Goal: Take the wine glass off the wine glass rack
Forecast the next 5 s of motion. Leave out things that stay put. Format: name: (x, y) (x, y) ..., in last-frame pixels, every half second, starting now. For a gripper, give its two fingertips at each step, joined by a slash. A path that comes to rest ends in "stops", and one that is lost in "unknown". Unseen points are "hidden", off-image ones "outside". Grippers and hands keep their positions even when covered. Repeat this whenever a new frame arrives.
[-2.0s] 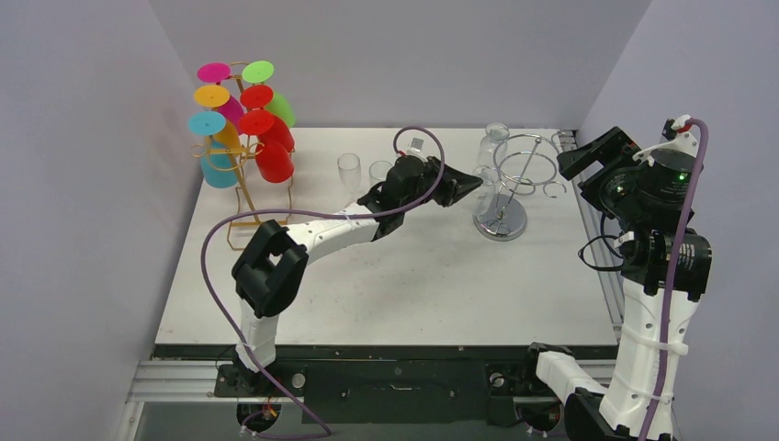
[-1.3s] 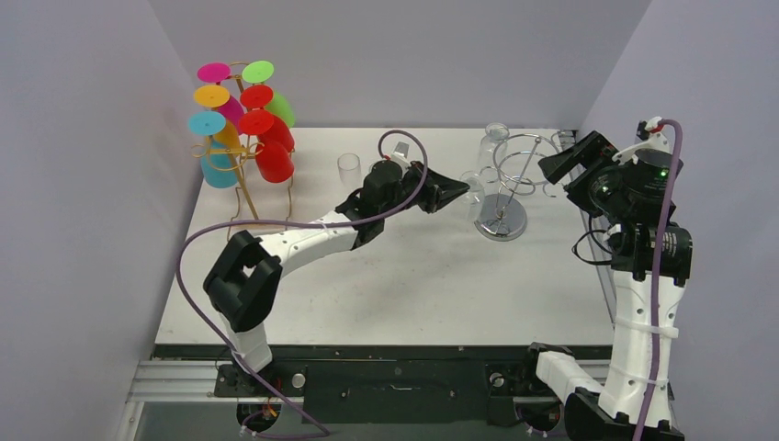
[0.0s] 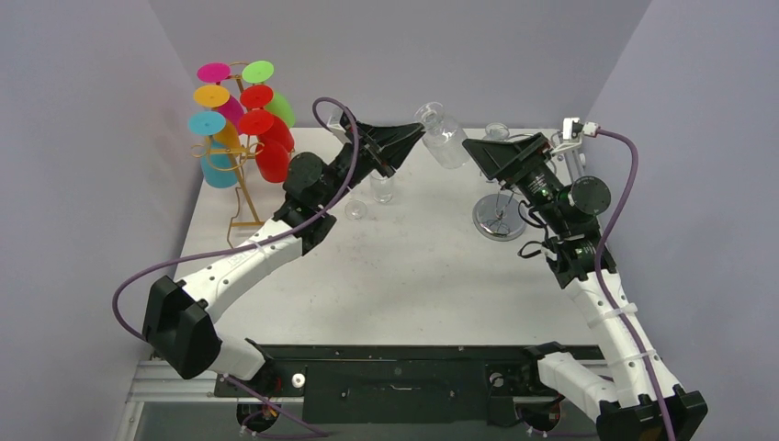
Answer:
clear short-stemmed wine glass: (443, 136) (443, 131) (447, 129) (452, 134) (459, 143) (436, 171) (389, 193) (355, 217) (347, 235) stops
robot's left gripper: (422, 125)/(422, 125) (422, 122)/(422, 122) (419, 119)/(419, 119) (415, 128)/(412, 125) (367, 181)/(365, 159) (304, 199)/(329, 189) (280, 199)/(314, 191) (258, 177)/(296, 171) (266, 178)/(304, 173) stops
robot's right gripper: (466, 139)/(475, 146) (459, 139)/(460, 144) (461, 136)/(456, 136) (461, 140)/(461, 140) (459, 143)/(459, 143) (420, 171)/(420, 171) (382, 202)/(383, 202) (341, 229)/(342, 229) (340, 240)/(340, 240) (338, 241)/(338, 241) (330, 235)/(335, 234)

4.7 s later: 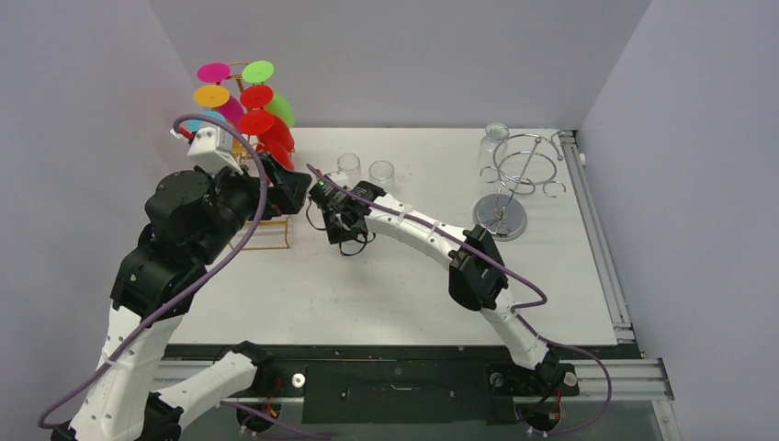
robot's left gripper: (271, 179)/(309, 175) (272, 179)/(311, 175) (294, 164)/(330, 159) (347, 108)/(379, 99) (420, 105)/(447, 93) (462, 104)/(477, 94) (475, 123)/(486, 116) (484, 127)/(491, 121) (486, 130)/(491, 126) stops
robot's right gripper: (336, 240)/(338, 240) (328, 235)/(336, 233) (333, 206)/(348, 204) (440, 162)/(462, 168) (524, 149)/(550, 168) (533, 150)/(558, 169) (544, 161)/(570, 180) (542, 164)/(568, 182) (540, 168)/(566, 186) stops

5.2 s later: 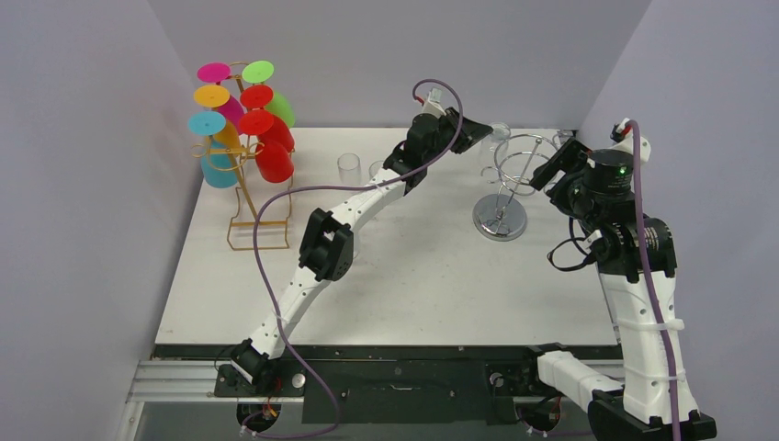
clear short-stemmed wine glass: (491, 146) (491, 145) (491, 144) (492, 142) (492, 137) (488, 131) (479, 124) (467, 106) (458, 104) (442, 104) (434, 103)
robot's left gripper: (491, 128)/(492, 127) (492, 127)/(492, 127) (492, 126)/(492, 126) (491, 124)/(491, 124) (489, 119)/(489, 119) (484, 111)/(484, 111) (474, 105)/(474, 105) (460, 86)/(460, 86) (444, 78)/(444, 78) (417, 77)/(417, 77) (410, 75)/(410, 75)
robot's right gripper: (540, 171)/(566, 189) (540, 173)/(566, 191) (542, 173)/(567, 191) (542, 173)/(568, 191) (541, 174)/(567, 192) (540, 175)/(565, 193) (537, 173)/(562, 190) (506, 153)/(532, 169) (476, 133)/(497, 149) (466, 121)/(478, 134) (447, 115)/(451, 123)

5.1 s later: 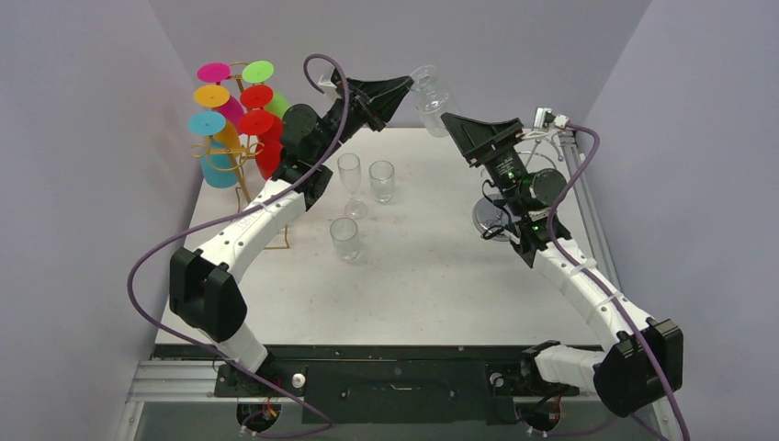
clear short-stemmed wine glass: (432, 102) (442, 115) (454, 128) (449, 144) (413, 176) (385, 201) (379, 218) stops
robot's left gripper: (410, 78)/(410, 78) (406, 84)/(406, 84) (396, 141)/(385, 119) (347, 165)/(354, 145) (269, 162)/(300, 152) (206, 178)/(246, 165) (204, 180)/(244, 167) (204, 180)/(244, 167) (208, 181)/(248, 168) (228, 168)/(268, 154) (223, 142)/(265, 126)
robot's right gripper: (445, 113)/(447, 120) (446, 109)/(444, 110) (456, 123)/(456, 124) (451, 134)/(452, 134) (397, 176)/(398, 176) (372, 210)/(373, 210) (366, 221)/(368, 221) (367, 223)/(369, 222) (366, 218)/(371, 218) (370, 190)/(381, 190) (367, 140)/(383, 145)

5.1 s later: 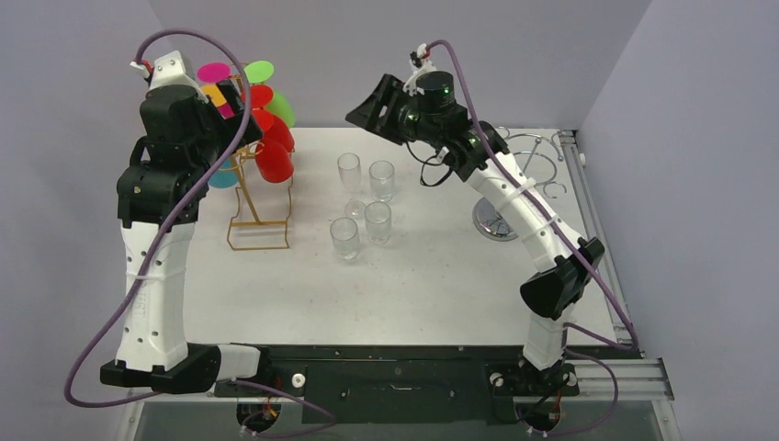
gold wire rack with coloured glasses: (246, 158) (246, 158) (246, 158) (246, 158) (246, 158) (248, 159) (255, 164) (261, 173) (267, 182) (272, 192) (274, 201)
red plastic wine glass: (268, 149) (268, 149) (268, 149) (268, 149) (268, 149) (270, 149) (278, 152) (285, 161) (292, 170) (297, 181) (300, 191)
robot's left gripper: (209, 137)/(251, 119) (166, 158)/(200, 130) (183, 174)/(195, 154) (206, 156)/(208, 145) (214, 155)/(214, 152) (222, 155)/(222, 155) (238, 157)/(238, 157) (250, 162)/(250, 162) (254, 182)/(254, 182) (260, 201)/(260, 201) (259, 213)/(259, 211)
robot's right gripper: (348, 118)/(362, 126) (291, 114)/(300, 125) (296, 125)/(305, 135) (301, 130)/(311, 139) (310, 135)/(319, 144) (314, 130)/(323, 139) (318, 132)/(327, 141) (325, 130)/(334, 139) (329, 141)/(339, 150) (324, 145)/(334, 153) (312, 157)/(323, 164)

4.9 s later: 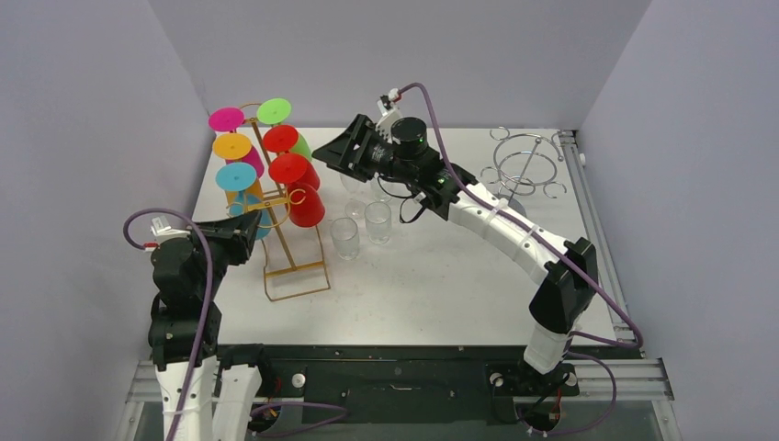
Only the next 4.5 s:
red plastic wine glass: (299, 191) (301, 191) (302, 190) (303, 185) (304, 179) (306, 177) (309, 179) (314, 170) (317, 173) (323, 170)
robot's left gripper: (259, 211)/(259, 211) (260, 229)/(260, 205) (241, 232)/(256, 200) (226, 220)/(251, 193) (229, 215)/(256, 189) (231, 212)/(257, 186) (233, 208)/(259, 183) (236, 204)/(261, 179) (238, 204)/(263, 179) (242, 206)/(267, 181)
robot's right gripper: (314, 155)/(324, 162) (307, 167)/(317, 173) (304, 170)/(310, 173) (301, 167)/(302, 168) (302, 163)/(302, 163) (311, 157)/(311, 157) (312, 157)/(312, 157) (321, 147)/(321, 147) (323, 149)/(323, 149) (329, 149)/(329, 149)

